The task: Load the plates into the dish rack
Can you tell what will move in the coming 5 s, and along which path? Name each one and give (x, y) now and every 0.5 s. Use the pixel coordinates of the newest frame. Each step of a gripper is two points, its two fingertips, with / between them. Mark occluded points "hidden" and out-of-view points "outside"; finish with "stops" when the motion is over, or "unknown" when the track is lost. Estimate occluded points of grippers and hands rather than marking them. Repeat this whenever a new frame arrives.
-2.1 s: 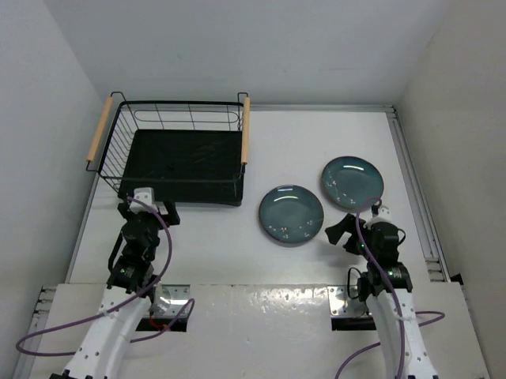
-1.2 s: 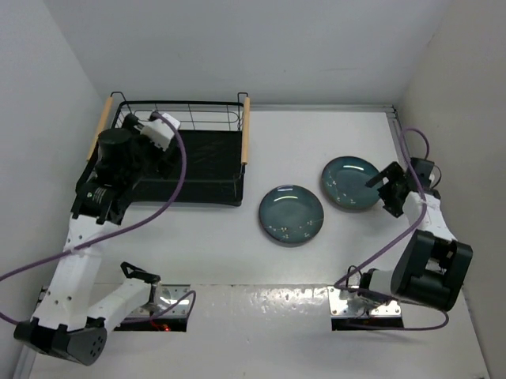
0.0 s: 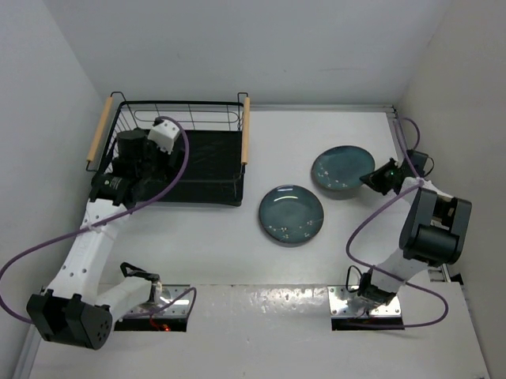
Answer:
dark teal plate: (343, 168) (338, 131) (303, 74) (241, 91) (189, 139) (193, 155) (198, 157) (203, 158) stops
robot's left gripper: (150, 152)/(178, 166) (152, 169)/(180, 182) (151, 177)/(180, 187) (141, 183)/(170, 191) (129, 182)/(161, 186) (130, 184)/(162, 189) (131, 185)/(163, 190) (131, 185)/(163, 190) (131, 186)/(163, 191) (132, 186)/(163, 192) (137, 175)/(168, 185)
robot's right gripper: (362, 178)/(362, 178) (361, 137)/(361, 137) (343, 64)/(343, 64) (238, 55)/(238, 55) (198, 119)/(198, 119) (199, 131)/(199, 130) (200, 135)/(200, 135) (209, 137)/(209, 133) (203, 135)/(208, 116) (201, 107)/(215, 82) (314, 114)/(341, 110)

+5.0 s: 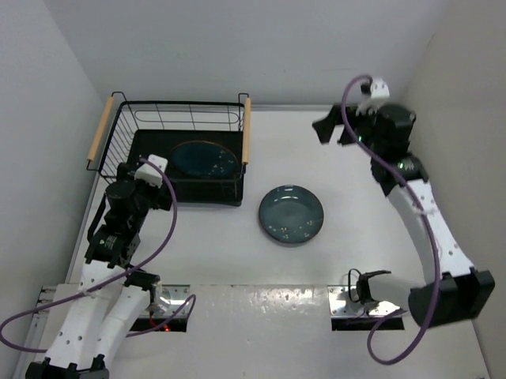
dark teal plate: (291, 214) (291, 214) (288, 214) (294, 194) (304, 131) (274, 64) (283, 77) (255, 92) (215, 110) (203, 140) (202, 162)
robot's left gripper: (138, 173)/(168, 183) (137, 171)/(150, 174) (102, 200)/(122, 200) (108, 204)/(130, 205) (112, 205)/(134, 207) (111, 208)/(133, 210) (111, 208)/(133, 209) (110, 207)/(133, 208) stops
robot's right gripper: (314, 124)/(341, 122) (314, 217)/(331, 222) (305, 214)/(313, 218) (317, 209)/(317, 209) (345, 116)/(345, 116) (301, 33)/(301, 33) (303, 59)/(303, 59) (282, 47)/(282, 46) (216, 78)/(217, 77) (199, 110)/(199, 110) (194, 146)/(194, 146)

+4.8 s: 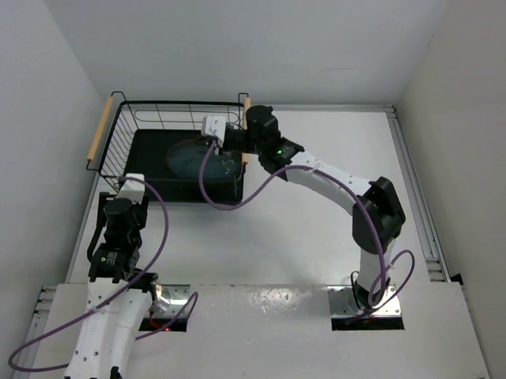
dark teal plate: (203, 161) (200, 163) (200, 163) (201, 166) (202, 169) (202, 174) (203, 178) (203, 178) (203, 178) (203, 176) (205, 168)
robot's right gripper: (196, 139)/(196, 138) (191, 143)/(191, 143) (187, 143)/(187, 143) (188, 150)/(188, 149) (192, 149)/(192, 149) (185, 145)/(190, 131) (188, 141)/(194, 122) (195, 181)/(196, 157) (198, 174)/(199, 167) (198, 166)/(199, 160) (199, 153)/(199, 153)

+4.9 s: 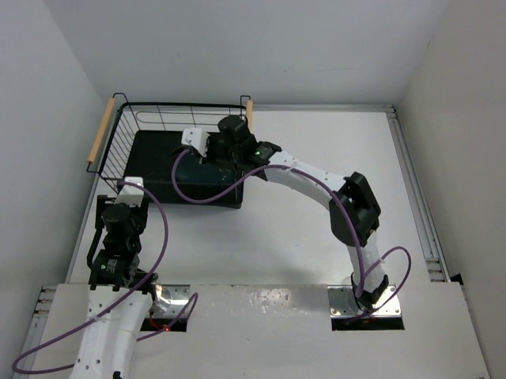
dark teal plate: (206, 168) (203, 169) (198, 164) (198, 170) (196, 171) (195, 170) (199, 171) (202, 175) stops
robot's left gripper: (105, 206)/(131, 207) (105, 206)/(131, 207) (105, 206)/(132, 207) (106, 206)/(132, 206) (106, 206)/(132, 206) (106, 207)/(133, 207) (106, 207)/(133, 207) (106, 207)/(133, 207) (106, 207)/(133, 207) (109, 206)/(135, 207) (116, 204)/(142, 207)
robot's right gripper: (199, 153)/(200, 153) (199, 153)/(199, 153) (196, 144)/(196, 144) (198, 152)/(199, 151) (198, 154)/(198, 154) (196, 149)/(196, 149) (199, 155)/(199, 154) (197, 159)/(199, 152) (190, 149)/(203, 121) (301, 126)/(332, 124) (335, 213)/(363, 223)

